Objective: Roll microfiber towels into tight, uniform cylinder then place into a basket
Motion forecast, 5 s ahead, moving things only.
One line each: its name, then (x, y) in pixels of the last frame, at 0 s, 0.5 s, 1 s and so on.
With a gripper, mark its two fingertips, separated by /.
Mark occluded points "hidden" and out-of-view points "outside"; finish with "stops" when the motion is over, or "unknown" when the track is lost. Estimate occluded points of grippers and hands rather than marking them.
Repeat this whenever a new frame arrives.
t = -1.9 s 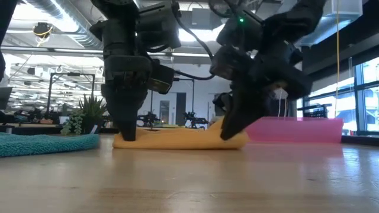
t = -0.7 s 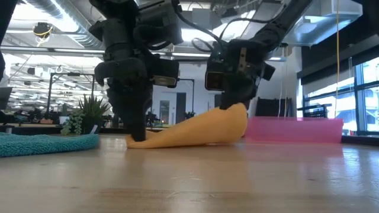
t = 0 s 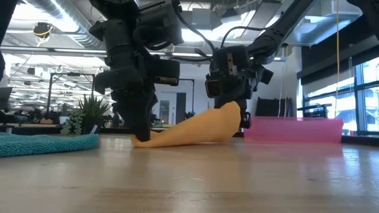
orange microfiber towel: (194, 129) (192, 132) (188, 134) (185, 136) stops
robot's left gripper: (137, 148)/(137, 148) (132, 149)/(131, 150) (132, 149)/(131, 150) (133, 149)/(132, 149) (137, 147)/(136, 147) (150, 128)/(150, 128) (159, 119)/(159, 119) (151, 124)/(151, 124) (144, 137)/(144, 137) (145, 138)/(145, 138) (141, 145)/(141, 145)
robot's right gripper: (218, 108)/(218, 109) (217, 113)/(217, 114) (209, 124)/(210, 125) (211, 139)/(211, 139) (214, 147)/(214, 147) (215, 149)/(216, 150) (215, 149)/(216, 150) (215, 149)/(216, 150) (215, 149)/(216, 150) (214, 149)/(215, 149) (209, 145)/(209, 146)

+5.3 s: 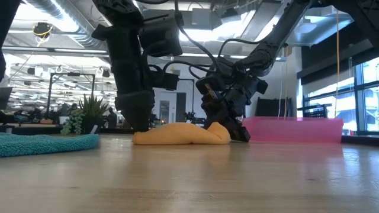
orange microfiber towel: (182, 134) (182, 134) (185, 133) (188, 131) (188, 131) (190, 131) (190, 135) (190, 134) (191, 133) (201, 133) (217, 134)
robot's left gripper: (140, 146)/(140, 146) (140, 146)/(140, 146) (139, 147)/(139, 147) (140, 147)/(140, 147) (140, 147)/(140, 147) (144, 147)/(144, 147) (146, 147)/(146, 147) (146, 147)/(146, 147) (147, 147)/(147, 147) (159, 144)/(159, 144) (177, 139)/(177, 139)
robot's right gripper: (205, 141)/(207, 145) (203, 140)/(206, 143) (205, 123)/(207, 127) (209, 108)/(214, 119) (221, 83)/(222, 91) (227, 102)/(224, 107) (227, 135)/(225, 136) (223, 98)/(220, 101) (230, 94)/(222, 94) (227, 98)/(221, 97) (238, 106)/(230, 104)

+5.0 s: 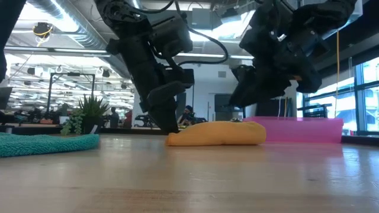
robot's right gripper: (238, 106)/(230, 104) (237, 119)/(231, 117) (236, 118)/(230, 116) (235, 115)/(228, 114) (240, 116)/(226, 114) (232, 123)/(217, 117) (227, 146)/(213, 138) (227, 146)/(214, 141) (224, 146)/(217, 143) (221, 145)/(219, 144) (220, 144)/(219, 143)

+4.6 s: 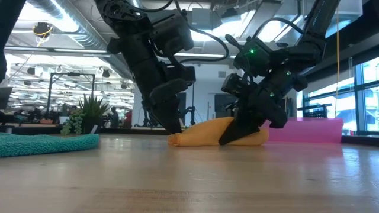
orange microfiber towel: (219, 133) (219, 133) (219, 133) (217, 132) (227, 102) (251, 93) (274, 105) (279, 116) (275, 123) stops
robot's left gripper: (179, 137)/(179, 137) (182, 135)/(182, 135) (181, 135)/(183, 135) (180, 111)/(182, 110) (171, 65)/(173, 63) (170, 59)/(172, 57) stops
robot's right gripper: (220, 145)/(220, 144) (220, 144)/(219, 143) (220, 144)/(219, 143) (218, 142)/(217, 142) (220, 100)/(220, 100) (254, 94)/(255, 94) (276, 111)/(277, 111) (279, 119)/(280, 119) (270, 127)/(271, 127) stops

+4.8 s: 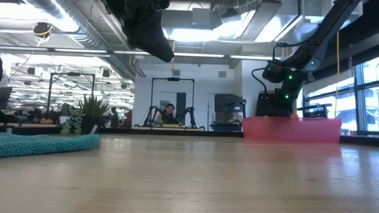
robot's right gripper: (270, 129)/(271, 128) (273, 131)/(275, 126) (273, 131)/(277, 125) (273, 133)/(277, 128) (272, 132)/(276, 127) (272, 133)/(276, 128) (272, 133)/(275, 129) (275, 135)/(281, 129) (279, 132)/(283, 124) (274, 132)/(278, 125) (276, 133)/(277, 125)

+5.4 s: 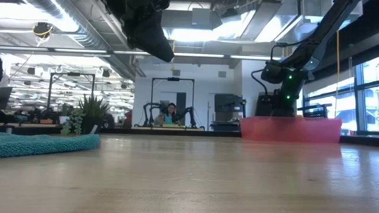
teal microfiber towel: (43, 144) (43, 144) (43, 144) (43, 144) (43, 144) (43, 144) (46, 144) (53, 143) (64, 141) (70, 140) (70, 140)
robot's left gripper: (170, 60)/(172, 57) (170, 60)/(172, 57) (170, 60)/(172, 57) (170, 60)/(172, 57) (169, 60)/(172, 58) (131, 75)/(134, 72) (46, 113)/(50, 112) (45, 147)/(50, 147) (114, 137)/(117, 137) (141, 98)/(143, 98) (108, 73)/(109, 72)
robot's right gripper: (271, 134)/(272, 128) (269, 128)/(269, 122) (269, 122)/(269, 117) (272, 121)/(273, 116) (262, 107)/(262, 109) (253, 86)/(249, 88) (252, 56)/(239, 62) (254, 46)/(239, 54) stops

